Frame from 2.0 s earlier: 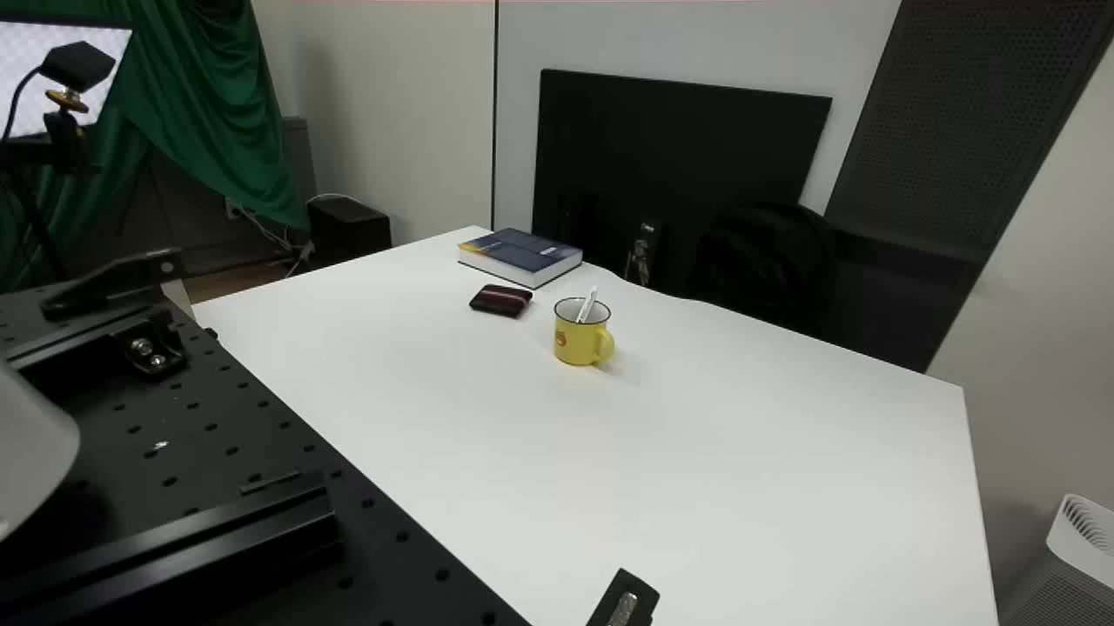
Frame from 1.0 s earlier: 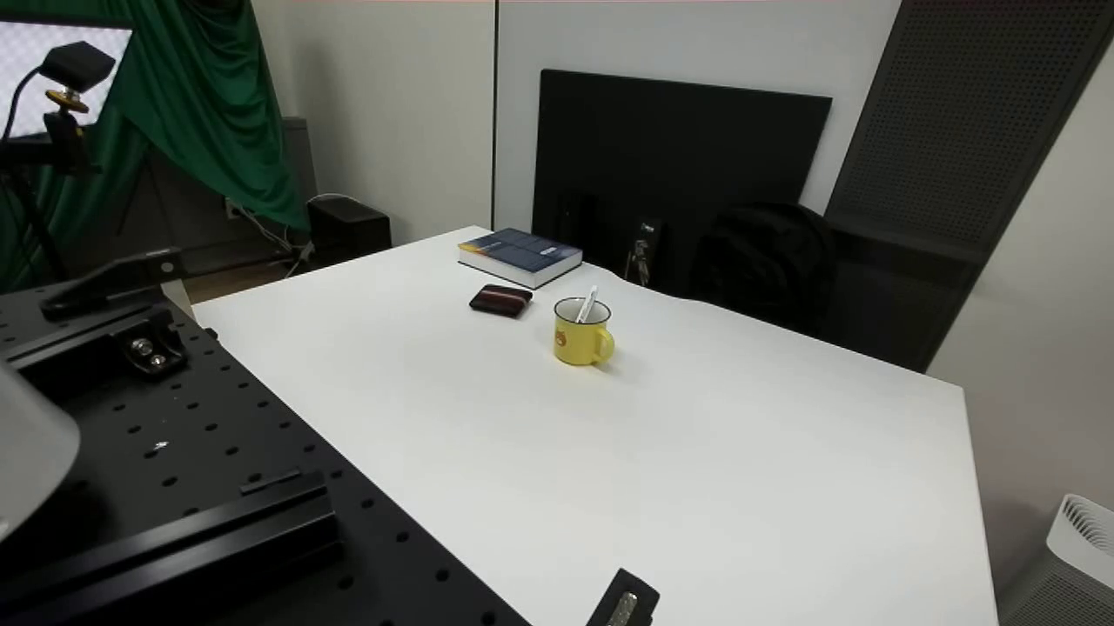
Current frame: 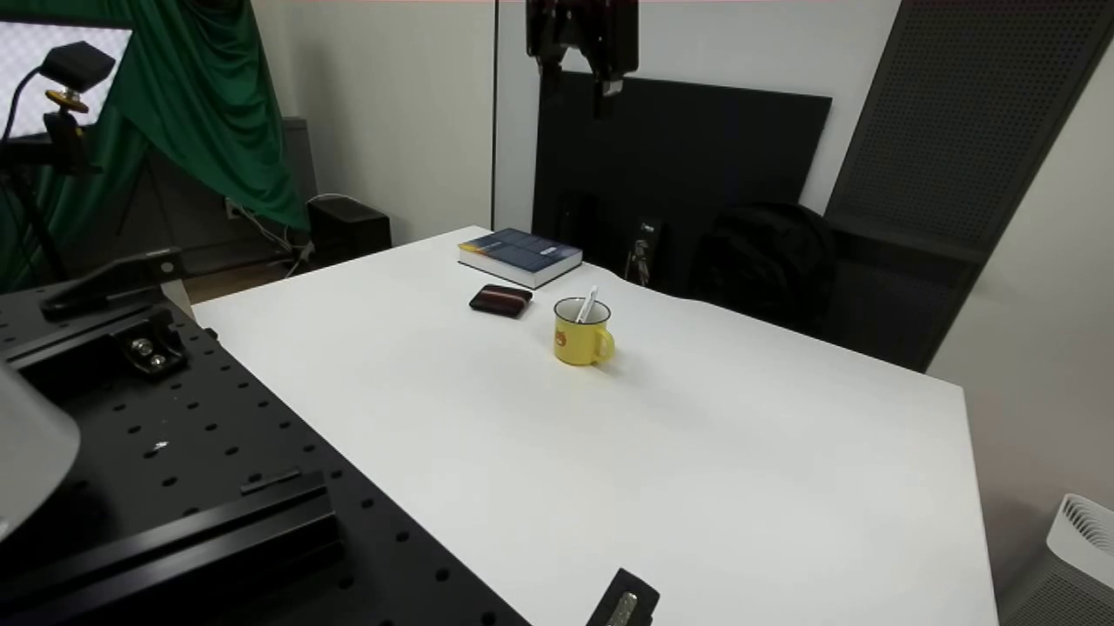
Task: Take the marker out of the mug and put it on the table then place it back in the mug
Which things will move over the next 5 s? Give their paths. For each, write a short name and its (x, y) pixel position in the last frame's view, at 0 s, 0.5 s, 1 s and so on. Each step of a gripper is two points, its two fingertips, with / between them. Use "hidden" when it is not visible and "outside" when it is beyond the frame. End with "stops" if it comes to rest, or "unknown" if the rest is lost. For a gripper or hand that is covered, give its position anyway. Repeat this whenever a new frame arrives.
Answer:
gripper: (605, 115)/(557, 100) (603, 182)/(564, 161) (604, 184)/(565, 164) (617, 214)/(579, 195) (620, 251)/(585, 234) (606, 280)/(573, 263) (604, 294)/(571, 276) (612, 295)/(580, 277) (616, 292)/(584, 273) (609, 302)/(578, 283) (602, 307)/(584, 297)

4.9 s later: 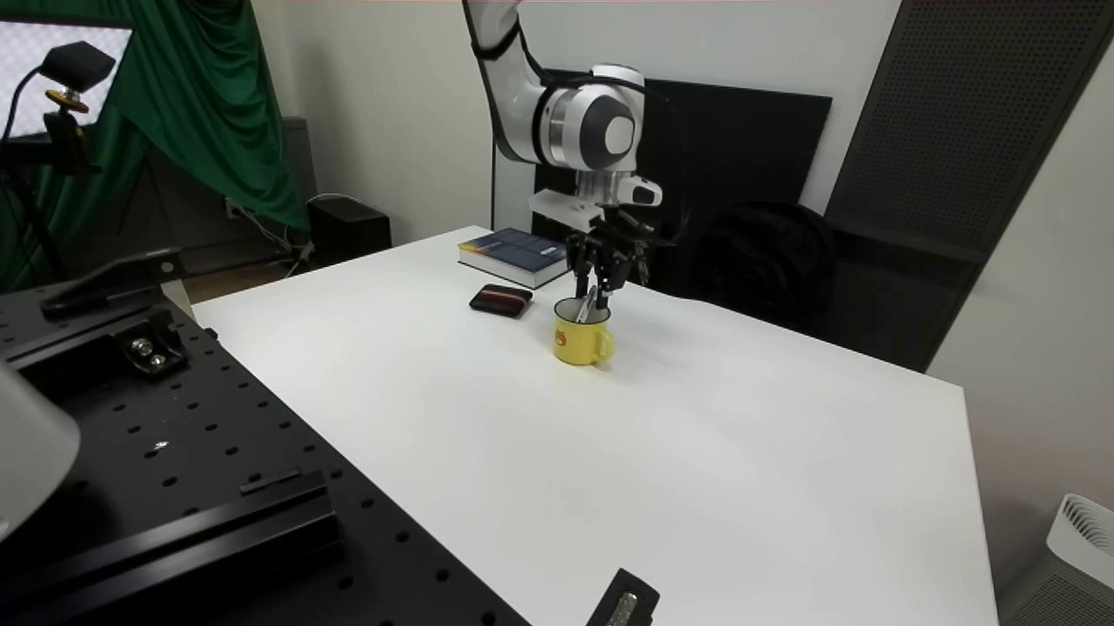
white marker with blue cap: (581, 317) (583, 314) (587, 290) (580, 298) (599, 372) (621, 426) (641, 454) stops
gripper: (602, 307)/(582, 295) (601, 304)/(594, 300) (609, 260)/(602, 257) (605, 274)/(598, 270) (629, 356)/(623, 351) (654, 401)/(646, 392) (661, 377)/(637, 354) (667, 394)/(638, 365) (658, 426)/(630, 393) (658, 425)/(629, 392) (646, 448)/(617, 414)

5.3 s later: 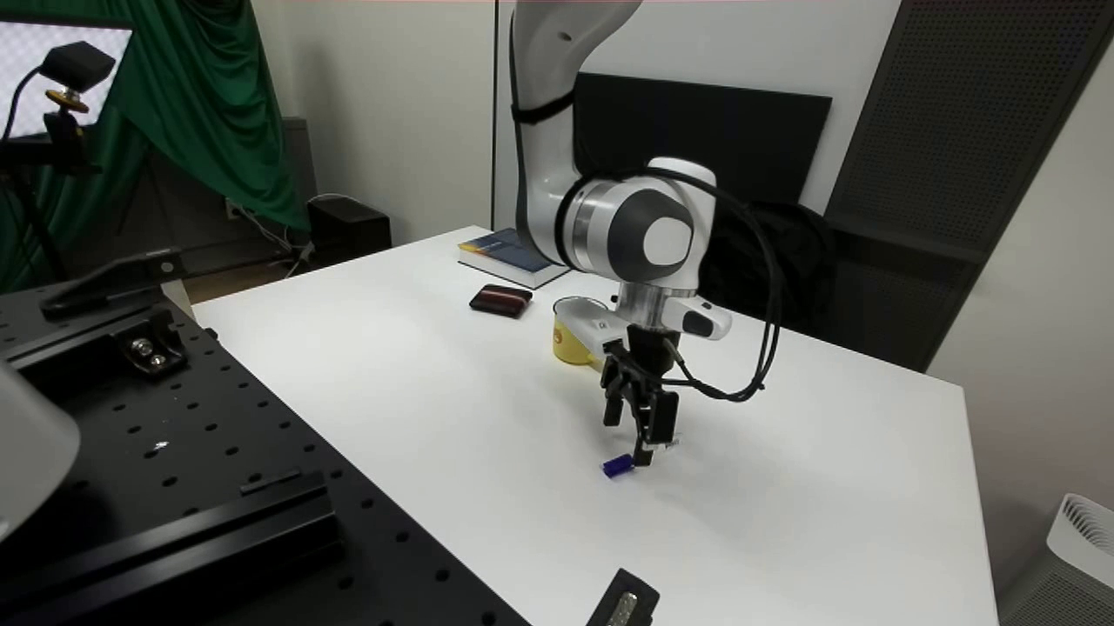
white marker with blue cap: (641, 454) (641, 454) (646, 457) (651, 458) (647, 413) (629, 334) (607, 276) (588, 274) (569, 277) (559, 286) (559, 292)
gripper: (643, 460)/(615, 424) (642, 474)/(616, 435) (643, 470)/(627, 442) (652, 465)/(648, 457) (651, 420)/(647, 414) (634, 339)/(629, 335) (606, 274)/(601, 271) (587, 266)/(582, 262) (568, 284)/(565, 279) (556, 289)/(553, 284) (558, 299)/(554, 293)

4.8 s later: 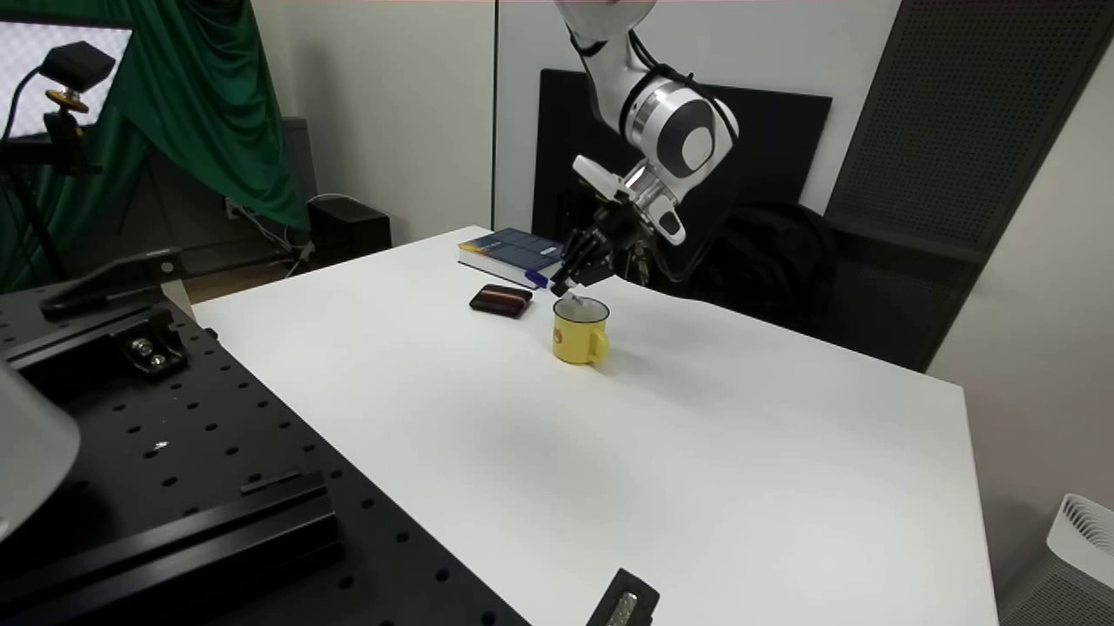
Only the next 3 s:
white marker with blue cap: (557, 290) (561, 296) (565, 300) (571, 308) (574, 323) stops
gripper: (556, 295)/(553, 289) (560, 302)/(557, 297) (564, 304)/(561, 299) (569, 308)/(564, 299) (576, 312)/(564, 289) (615, 306)/(589, 283) (659, 298)/(620, 281)

